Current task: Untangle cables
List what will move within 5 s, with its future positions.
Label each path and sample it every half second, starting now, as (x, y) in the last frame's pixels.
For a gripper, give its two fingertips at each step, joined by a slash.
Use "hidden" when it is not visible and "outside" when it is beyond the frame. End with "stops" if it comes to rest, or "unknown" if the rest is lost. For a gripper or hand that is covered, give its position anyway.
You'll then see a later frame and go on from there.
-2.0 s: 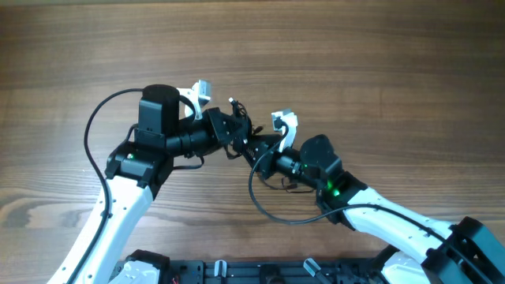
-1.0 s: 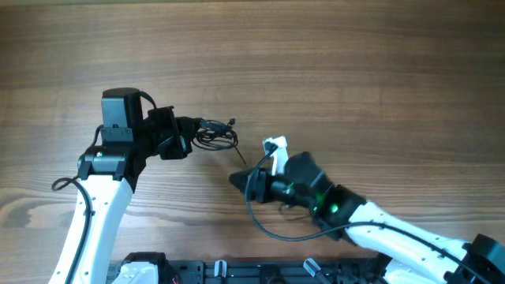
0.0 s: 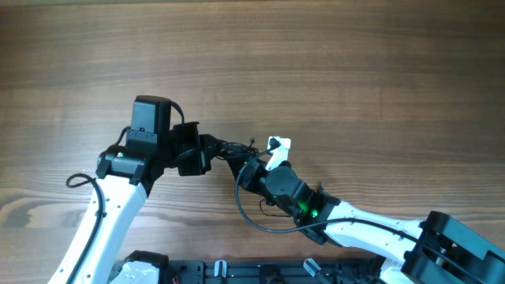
short thin black cable: (237, 150) (242, 150) (232, 148) (224, 146) (223, 145) (230, 135) (237, 134) (244, 136) (250, 137) (250, 139) (232, 143)
long thin black cable: (236, 152) (242, 154) (229, 149) (220, 145) (218, 144) (225, 134) (233, 134) (242, 138) (249, 141) (249, 142) (235, 151)
thick coiled black cable: (233, 151) (239, 152) (225, 146) (216, 142) (213, 141) (221, 131) (230, 133) (239, 137) (247, 141) (248, 142) (230, 140)
robot's left gripper: (223, 146)/(223, 145) (235, 150)/(235, 150) (206, 134)/(206, 133) (200, 136)/(200, 136) (199, 135)/(199, 135) (207, 118)/(207, 118) (212, 122)/(211, 122) (227, 129)/(227, 129) (236, 134)/(236, 134) (238, 136)/(238, 136) (218, 127)/(218, 127)
robot's right gripper: (230, 158)/(236, 161) (239, 156)/(239, 157) (250, 173)/(250, 173) (269, 172)/(271, 173) (236, 161)/(258, 165) (244, 154)/(269, 166) (247, 150)/(254, 154) (248, 138)/(253, 145) (254, 124)/(256, 137) (257, 130)/(257, 131) (231, 150)/(231, 150)

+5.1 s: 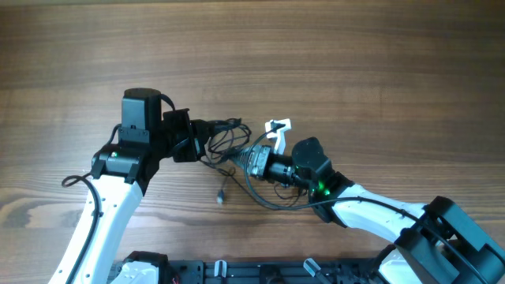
short thin black cable: (227, 144) (223, 133) (219, 115) (228, 121) (253, 124) (255, 130) (247, 135) (259, 141) (253, 143) stops
long thin black cable: (232, 154) (233, 148) (231, 137) (237, 140) (254, 144) (254, 146) (250, 152) (258, 157) (253, 159) (251, 161) (250, 163)
thick coiled black cable: (226, 140) (221, 126) (218, 116) (226, 123) (248, 127) (246, 138) (244, 146) (254, 153) (246, 158) (241, 164) (242, 163)
robot's left gripper: (213, 126)/(213, 126) (204, 120)/(204, 120) (202, 104)/(202, 104) (216, 111)/(216, 110) (237, 123)/(237, 123) (232, 128)/(233, 128) (244, 138)/(245, 138) (251, 147)/(251, 147) (252, 148)/(252, 149) (251, 151)/(251, 151) (244, 150)/(245, 150)
robot's right gripper: (229, 158)/(229, 158) (249, 172)/(249, 172) (261, 156)/(277, 161) (233, 149)/(243, 149) (285, 133)/(285, 133) (331, 130)/(338, 135) (294, 139)/(307, 134) (269, 152)/(276, 147) (259, 154)/(262, 152) (259, 161)/(259, 160) (261, 158)/(261, 158)

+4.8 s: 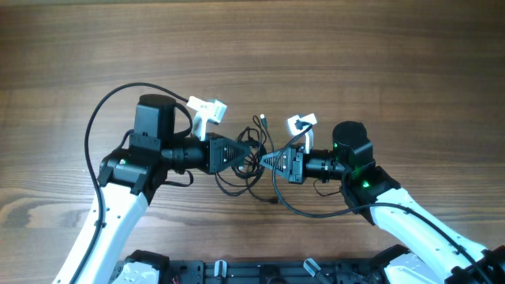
short thin black cable: (253, 148) (253, 144) (253, 144) (252, 144) (239, 151) (232, 149) (231, 145) (237, 138) (250, 135) (247, 132) (239, 129)
long thin black cable: (250, 163) (249, 163) (250, 163) (248, 163) (244, 167) (239, 164) (237, 158) (236, 149) (242, 148) (240, 149) (237, 150)
thick coiled black cable: (241, 166) (244, 159) (247, 155) (245, 154) (235, 152) (229, 151) (226, 148) (227, 143) (234, 139) (228, 143) (219, 149)
robot's left gripper: (247, 151)/(247, 151) (221, 142)/(244, 140) (227, 157)/(247, 147) (231, 150)/(246, 145) (223, 142)/(223, 142) (209, 136)/(209, 136) (219, 136)/(219, 136) (200, 133)/(200, 133) (194, 131)/(194, 131) (218, 111)/(218, 111) (199, 154)/(224, 128)
robot's right gripper: (260, 159)/(260, 159) (264, 153)/(265, 153) (265, 151)/(265, 151) (261, 151)/(261, 151) (263, 158)/(270, 160) (252, 164)/(271, 167) (244, 152)/(268, 157) (279, 140)/(304, 155) (312, 127)/(340, 142) (300, 140)/(321, 136) (287, 153)/(307, 154)

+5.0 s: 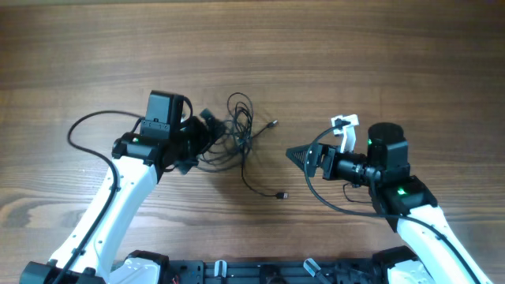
short thin black cable: (239, 129) (232, 122) (229, 121) (229, 121) (226, 119) (233, 128) (243, 133) (251, 127) (263, 117) (321, 102) (335, 109)
long thin black cable: (237, 150) (232, 144) (231, 143) (231, 143) (230, 143) (233, 156) (241, 156) (243, 153) (250, 147) (282, 125) (292, 121)
thick coiled black cable: (219, 149) (215, 144) (214, 143) (214, 143) (213, 143) (217, 150) (226, 155) (232, 149) (238, 145) (230, 143) (219, 148)
robot's left gripper: (199, 154)/(224, 128) (175, 149)/(198, 119) (158, 149)/(175, 114) (159, 150)/(176, 115) (159, 151)/(177, 116) (193, 142)/(223, 121) (205, 151)/(235, 132) (208, 154)/(241, 140) (216, 157)/(245, 147) (197, 160)/(225, 145) (172, 168)/(198, 147)
robot's right gripper: (287, 153)/(307, 154) (288, 155)/(304, 152) (266, 128)/(284, 124) (230, 112)/(247, 110) (226, 110)/(226, 110) (236, 114)/(237, 114) (238, 119)/(238, 119) (253, 102)/(253, 102) (262, 94)/(263, 94) (415, 54)/(415, 54) (459, 88)/(459, 88)

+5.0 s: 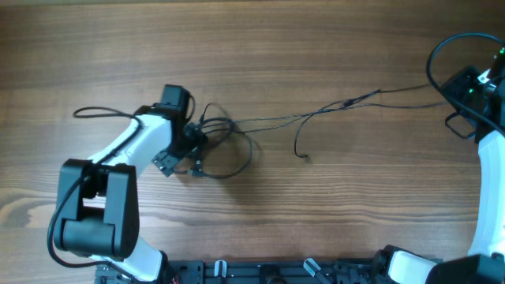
short thin black cable: (335, 109) (320, 115) (316, 110) (316, 109) (321, 110) (325, 110) (316, 116) (395, 110) (393, 130) (392, 136) (389, 135)
long thin black cable: (292, 121) (238, 138) stops
thick coiled black cable: (219, 148) (208, 148) stops
robot's left gripper: (172, 168)/(198, 147) (157, 173)/(180, 146) (161, 170)/(185, 144) stops
robot's right gripper: (459, 88)/(459, 88) (442, 93)/(443, 94) (372, 87)/(400, 112) (301, 105)/(318, 115) (294, 98)/(310, 101) (299, 107)/(300, 107) (388, 86)/(388, 86) (439, 96)/(439, 96) (449, 86)/(462, 100) (413, 89)/(447, 108) (409, 99)/(431, 110)

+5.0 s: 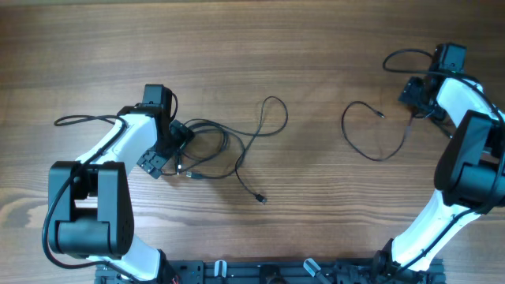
short thin black cable: (389, 135) (369, 126) (374, 109) (364, 138) (360, 133) (354, 134) (344, 144) (339, 148) (339, 148) (339, 147) (342, 136)
robot's left gripper: (161, 171)/(185, 145) (161, 171)/(185, 144) (161, 170)/(185, 144) (161, 170)/(186, 144) (161, 170)/(186, 144) (161, 170)/(186, 143) (161, 170)/(186, 143) (161, 170)/(186, 143) (161, 168)/(185, 142) (164, 166)/(190, 141) (152, 164)/(180, 135)
robot's right gripper: (409, 99)/(431, 110) (383, 111)/(383, 111) (399, 66)/(399, 66) (410, 88)/(411, 88) (448, 59)/(449, 60) (379, 104)/(380, 104) (337, 115)/(371, 129) (346, 108)/(383, 116) (332, 132)/(367, 132) (353, 132)/(355, 132) (348, 129)/(348, 129)

